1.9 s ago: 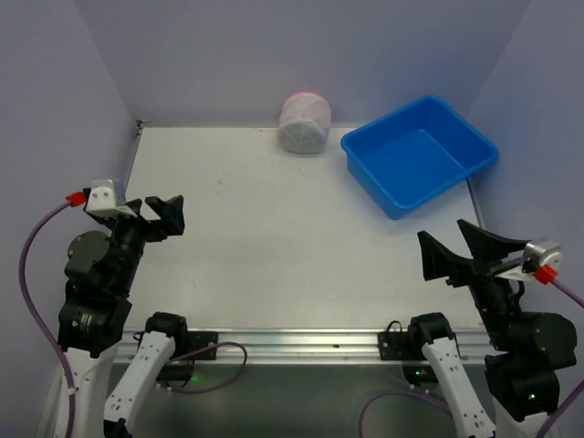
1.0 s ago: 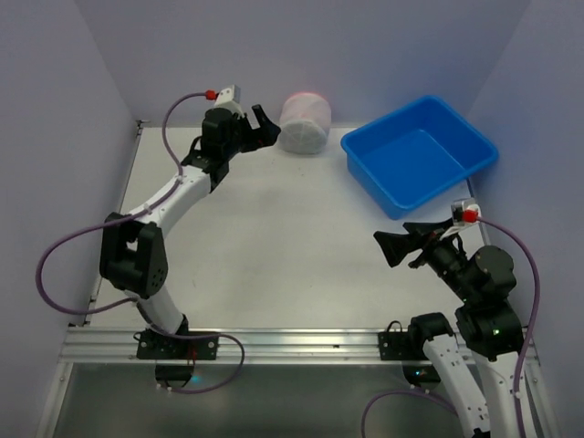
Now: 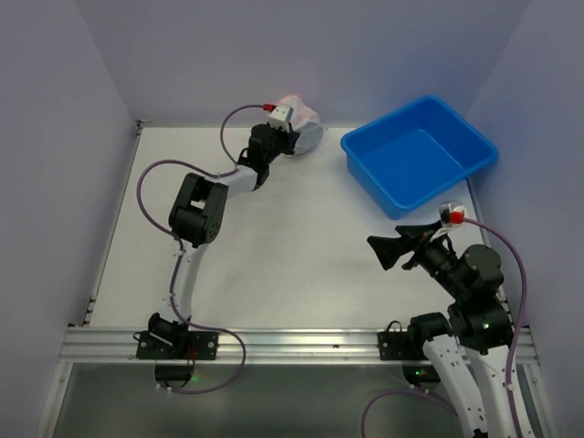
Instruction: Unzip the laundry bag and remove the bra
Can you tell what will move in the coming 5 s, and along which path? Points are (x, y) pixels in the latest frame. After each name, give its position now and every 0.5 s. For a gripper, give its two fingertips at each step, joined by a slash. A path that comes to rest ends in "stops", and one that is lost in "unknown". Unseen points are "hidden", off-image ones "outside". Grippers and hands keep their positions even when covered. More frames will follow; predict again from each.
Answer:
white mesh laundry bag with pink zipper: (298, 125) (273, 182) (267, 216) (260, 234) (262, 237) (263, 238) (265, 238) (269, 236) (275, 242) (278, 242) (277, 234)
robot's left gripper: (299, 132)/(299, 132) (281, 182)/(281, 182) (286, 247)/(288, 248) (293, 252)/(324, 265) (257, 202)/(291, 205) (223, 233)/(251, 227) (241, 236)/(253, 231) (257, 224)/(257, 224) (263, 247)/(263, 247) (264, 249)/(264, 249) (237, 245)/(259, 234)
robot's right gripper: (370, 237)/(395, 228) (364, 243)/(386, 233) (365, 244)/(388, 233) (374, 242)/(399, 234) (375, 241)/(400, 231) (354, 241)/(375, 232) (340, 246)/(359, 236) (328, 245)/(347, 234) (297, 248)/(315, 246) (292, 253)/(298, 255) (293, 232)/(293, 232)

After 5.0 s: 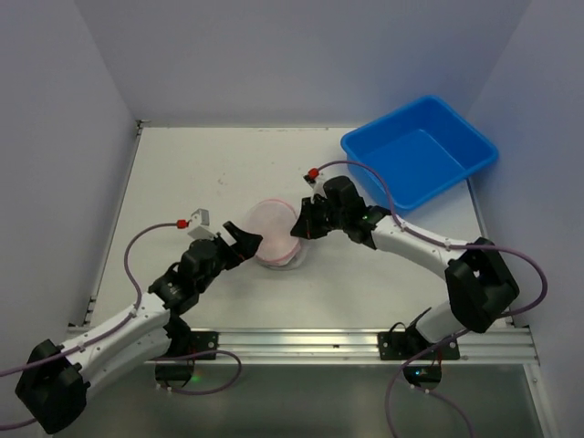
white mesh laundry bag with pink zipper: (276, 234) (281, 242) (282, 245) (282, 239) (278, 230) (277, 229) (277, 228) (276, 228) (276, 228) (281, 213) (281, 213)
robot's left gripper: (239, 247)/(261, 237) (242, 226)/(269, 230) (267, 241)/(267, 241) (267, 242)/(267, 242) (265, 227)/(265, 227) (265, 227)/(265, 227) (265, 227)/(265, 227) (265, 226)/(265, 226) (260, 226)/(260, 226) (267, 206)/(267, 206) (265, 211)/(265, 211)
robot's right gripper: (292, 233)/(292, 233) (299, 234)/(299, 234) (299, 239)/(301, 236) (307, 220)/(324, 210) (281, 260)/(289, 257) (274, 259)/(284, 256) (273, 251)/(282, 250) (279, 247)/(279, 247) (313, 234)/(313, 234) (309, 249)/(311, 248) (292, 233)/(304, 231)

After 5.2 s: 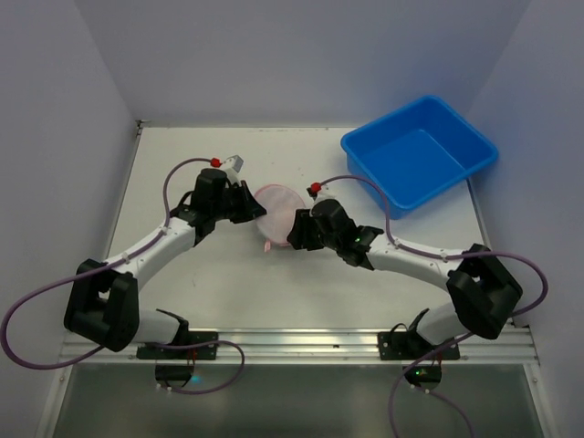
robot's left gripper: (265, 211)/(265, 211) (264, 213)/(264, 213) (264, 214)/(264, 214) (265, 214)/(265, 214) (263, 216)/(263, 216) (266, 207)/(269, 207) (232, 219)/(257, 209) (256, 228)/(257, 227) (258, 225)/(258, 225) (250, 197)/(274, 190) (248, 223)/(260, 216)
robot's right gripper: (288, 237)/(300, 236) (315, 247)/(327, 246) (284, 253)/(296, 245) (282, 252)/(290, 245) (293, 249)/(293, 249) (299, 244)/(299, 244) (265, 242)/(265, 242) (262, 245)/(262, 245) (309, 233)/(309, 233) (273, 246)/(273, 246) (258, 238)/(258, 238)

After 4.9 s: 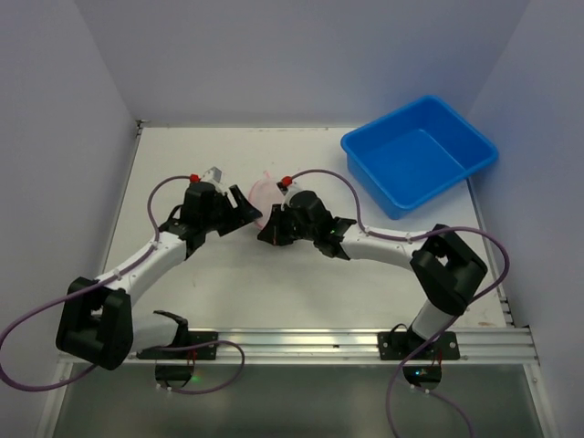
white mesh laundry bag with pink zipper: (275, 208) (276, 213) (282, 211) (273, 220) stops
robot's left gripper: (243, 222)/(261, 214) (255, 218)/(255, 218) (258, 201)/(261, 200) (231, 209)/(252, 195) (253, 215)/(253, 215) (252, 223)/(252, 223) (237, 227)/(254, 221) (228, 250)/(244, 243) (239, 247)/(251, 240) (248, 248)/(250, 246) (249, 245)/(249, 245)
robot's right gripper: (258, 237)/(258, 237) (284, 241)/(284, 241) (290, 237)/(290, 237) (252, 230)/(252, 230) (251, 237)/(251, 237) (311, 227)/(311, 227) (309, 225)/(324, 221) (273, 212)/(295, 202) (240, 217)/(264, 206) (247, 219)/(258, 215) (253, 220)/(253, 220)

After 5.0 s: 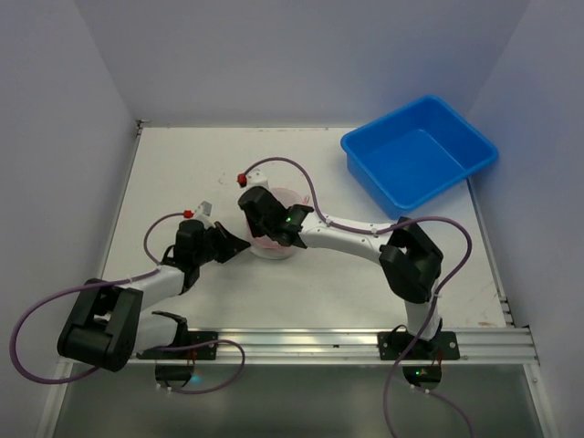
white mesh laundry bag with pink zipper: (276, 224) (278, 226) (279, 226) (278, 227) (276, 228) (278, 229) (277, 229) (277, 229) (276, 230) (281, 232) (294, 232)
robot's left gripper: (249, 244)/(249, 244) (246, 245)/(246, 245) (245, 247)/(245, 247) (244, 248)/(244, 248) (244, 248)/(244, 248) (243, 249)/(243, 249) (243, 249)/(243, 249) (242, 252)/(242, 252) (247, 254)/(247, 254) stops
robot's right gripper: (255, 221)/(255, 221) (298, 200)/(298, 200) (321, 211)/(345, 208) (252, 226)/(272, 217) (261, 224)/(263, 224) (284, 213)/(284, 213) (265, 223)/(280, 219) (257, 206)/(282, 206) (252, 218)/(278, 216) (281, 220)/(281, 220) (348, 210)/(373, 214)

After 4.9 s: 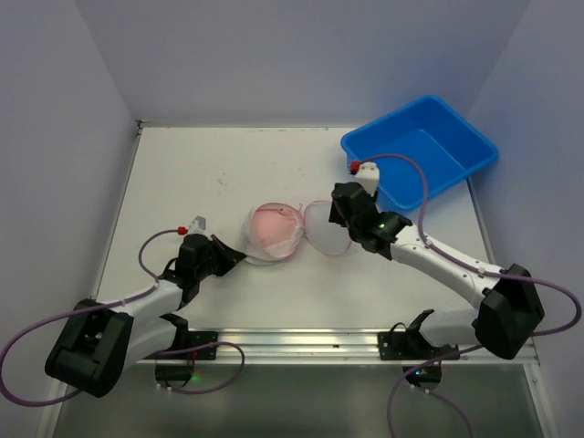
pink bra: (275, 230) (275, 230) (275, 231) (280, 226) (292, 200) (375, 125) (422, 124) (426, 156) stops
robot's right gripper: (336, 207)/(356, 209) (285, 218)/(312, 210) (259, 237)/(282, 221) (275, 227)/(275, 226) (294, 198)/(295, 198) (405, 89)/(406, 89) (431, 114)/(432, 115) (422, 128)/(445, 140) (315, 147)/(342, 144) (266, 235)/(285, 221) (264, 243)/(286, 226)

